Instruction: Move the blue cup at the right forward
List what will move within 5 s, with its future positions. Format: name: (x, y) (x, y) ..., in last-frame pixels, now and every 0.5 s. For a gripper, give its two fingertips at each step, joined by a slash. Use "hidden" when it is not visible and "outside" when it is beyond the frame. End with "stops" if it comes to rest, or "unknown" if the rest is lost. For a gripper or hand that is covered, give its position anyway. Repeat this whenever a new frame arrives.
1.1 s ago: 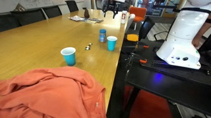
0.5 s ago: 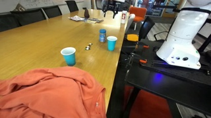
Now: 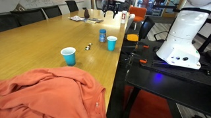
blue plastic cup: (112, 43) (112, 43) (112, 43) (112, 43) (112, 43) (112, 43) (112, 43) (111, 43) (105, 39) (100, 35) (92, 32)
gripper: (113, 19)/(105, 17) (113, 19)/(105, 17) (113, 19)/(105, 18) (115, 24)/(108, 24) (116, 29)/(108, 29) (113, 34)/(105, 34) (112, 37)/(104, 38) (110, 39)/(104, 40) (107, 40)/(106, 40) (102, 34)/(102, 34) (89, 27)/(88, 27)

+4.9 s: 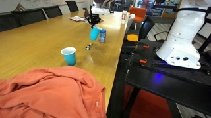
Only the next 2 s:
blue plastic cup: (95, 32) (83, 30) (79, 33) (79, 36) (79, 38)
gripper: (93, 28)/(92, 28) (79, 26)/(79, 26) (75, 30)/(75, 30) (77, 35)/(76, 35) (80, 32)/(74, 33)

